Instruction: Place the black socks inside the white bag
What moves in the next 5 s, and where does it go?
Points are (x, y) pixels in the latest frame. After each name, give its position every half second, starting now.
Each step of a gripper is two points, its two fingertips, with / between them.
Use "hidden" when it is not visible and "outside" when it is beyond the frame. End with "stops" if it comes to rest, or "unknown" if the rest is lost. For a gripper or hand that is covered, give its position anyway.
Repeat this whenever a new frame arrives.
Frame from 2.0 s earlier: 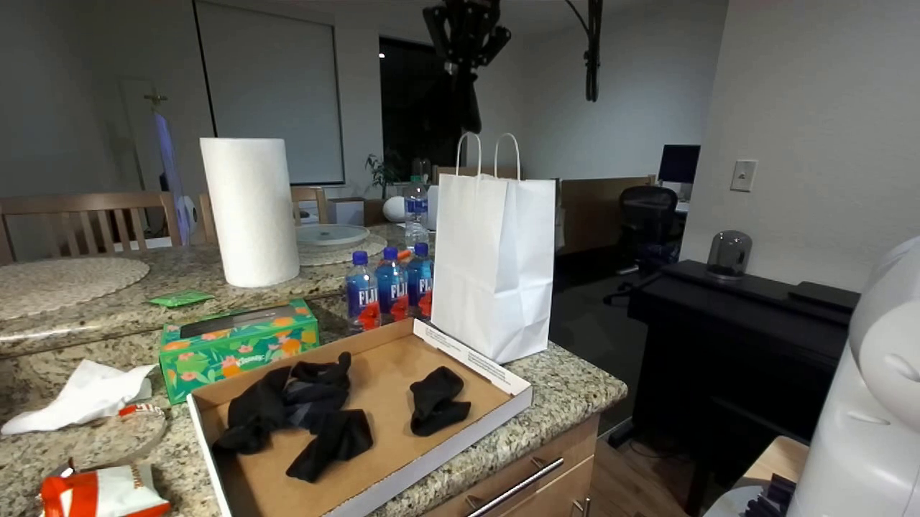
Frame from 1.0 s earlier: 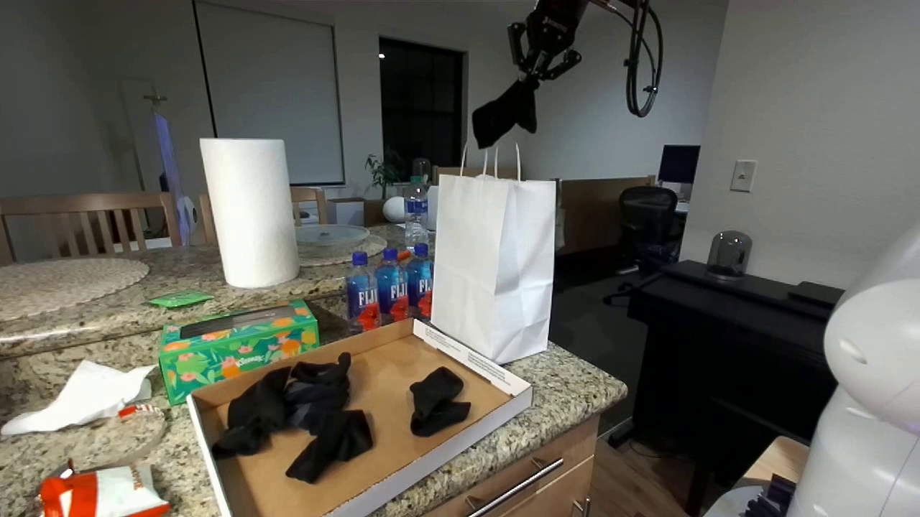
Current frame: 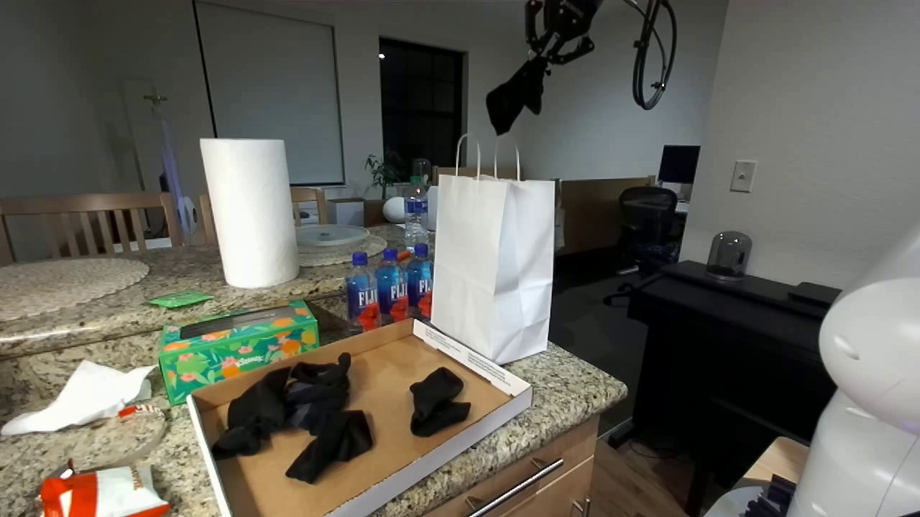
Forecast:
black sock: (516, 95) (505, 116) (494, 138) hidden hidden hidden hidden hidden hidden hidden hidden
gripper: (531, 83)/(527, 80) (517, 108)/(513, 106) (508, 128)/(504, 126) (519, 132)/(496, 121) (527, 129)/(486, 107) (493, 116)/(447, 92) (442, 128)/(388, 104) (413, 199)/(359, 187) (382, 275)/(326, 280) (359, 340)/(304, 358) (359, 388)/(306, 417)

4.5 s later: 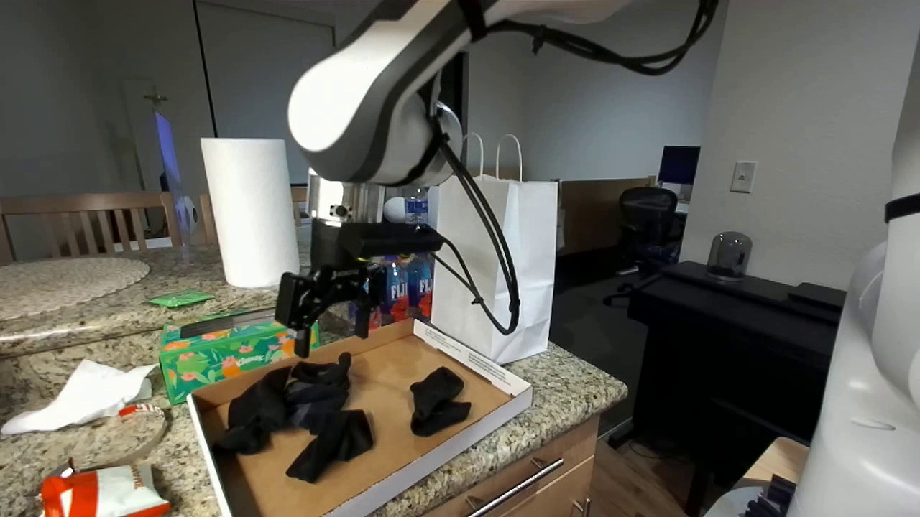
black sock: (332, 444) (332, 444) (332, 444) (333, 446) (333, 437) (333, 393) (333, 350) (345, 281) (367, 209) (391, 140) (435, 124)
gripper: (360, 337)/(305, 354) (359, 385)/(305, 414) (362, 418)/(316, 449) (356, 437)/(336, 453) (347, 438)/(341, 443) (340, 410)/(334, 414) (351, 349)/(346, 353) (365, 274)/(360, 277) (384, 205)/(378, 207) (408, 132)/(402, 132) (453, 80)/(447, 77)

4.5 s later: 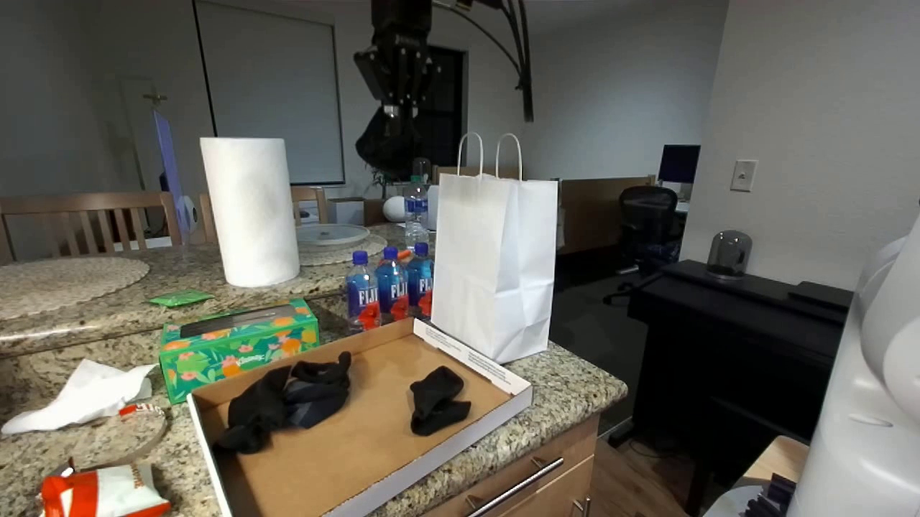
black sock: (388, 141) (432, 125) (476, 110) (493, 124) (496, 153) (503, 162) hidden hidden hidden hidden hidden
gripper: (406, 137)/(400, 137) (449, 82)/(443, 80) (497, 83)/(492, 80) (505, 127)/(500, 124) (507, 151)/(502, 148) (517, 161)/(500, 151) (524, 159)/(488, 137) (509, 122)/(466, 93) (467, 117)/(416, 88) (440, 174)/(388, 155) (451, 263)/(399, 257)

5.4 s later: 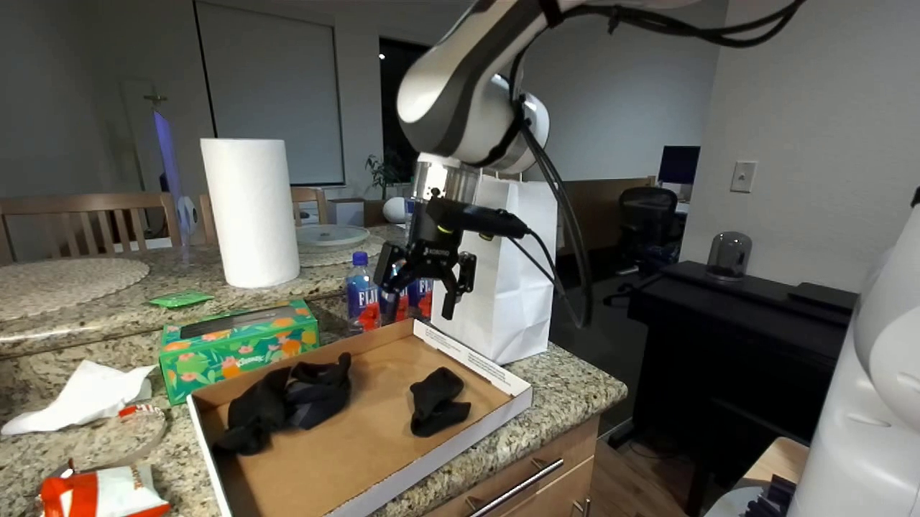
black sock: (438, 401) (436, 401) (434, 402) (431, 402) (424, 403) (414, 372) (412, 288) (415, 191) (440, 105) (487, 77) (503, 120)
gripper: (445, 318)/(393, 319) (444, 359)/(393, 367) (449, 388)/(398, 399) (435, 402)/(404, 409) (422, 400)/(417, 401) (414, 367)/(409, 368) (410, 283)/(405, 283) (412, 186)/(408, 186) (436, 99)/(432, 97) (494, 73)/(491, 71) (511, 125)/(507, 123)

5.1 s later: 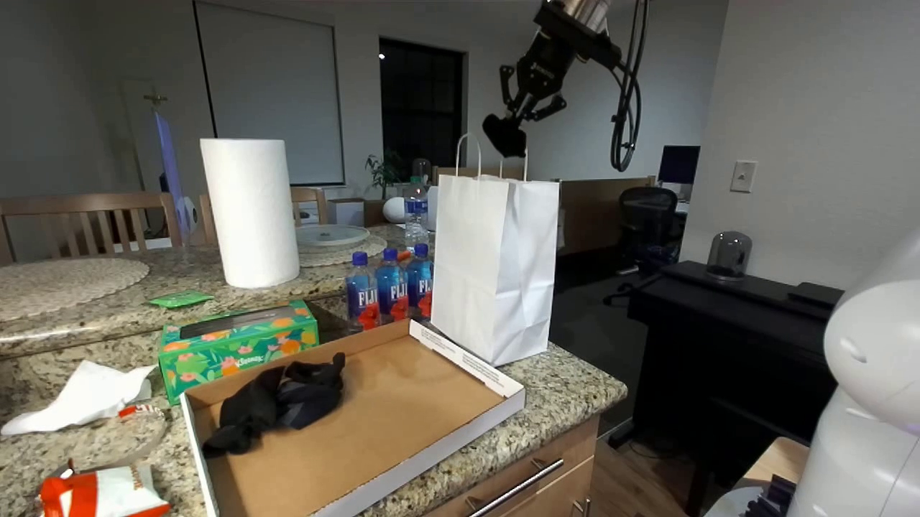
black sock: (505, 135) (497, 162) (494, 172) hidden hidden hidden hidden hidden hidden hidden hidden
gripper: (509, 137)/(505, 135) (503, 163)/(499, 161) (507, 172)/(493, 165) (518, 171)/(484, 156) (515, 130)/(472, 106) (468, 96)/(418, 67) (419, 126)/(362, 100) (388, 202)/(331, 193) (342, 248)/(287, 256) (327, 300)/(273, 318) (321, 337)/(270, 362)

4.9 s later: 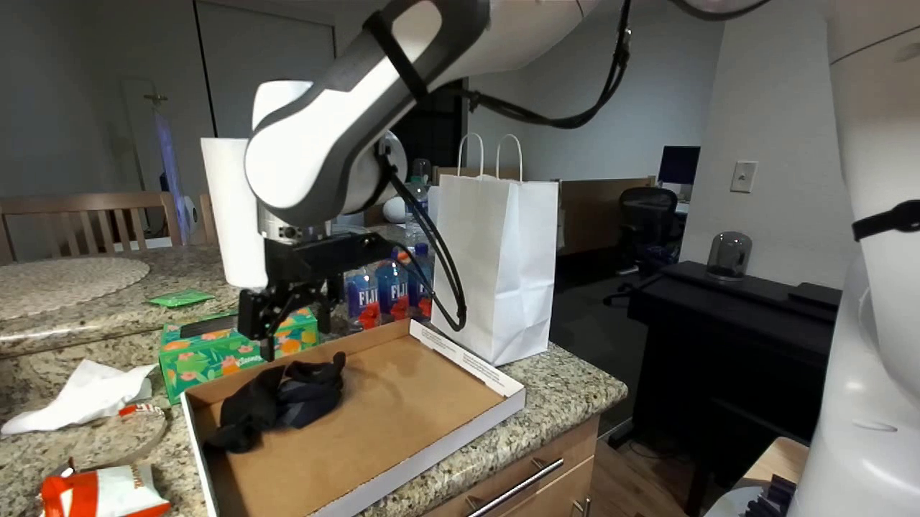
dark navy and black sock: (309, 391) (309, 391) (309, 391) (308, 391) (303, 392) (303, 382) (324, 348) (359, 285) (397, 197) (430, 121) (474, 80)
gripper: (322, 333)/(270, 358) (322, 360)/(273, 391) (327, 384)/(281, 417) (312, 390)/(286, 408) (304, 395)/(298, 398) (297, 384)/(291, 387) (316, 348)/(310, 351) (353, 286)/(347, 289) (390, 192)/(384, 193) (424, 111)/(418, 110) (472, 71)/(466, 69)

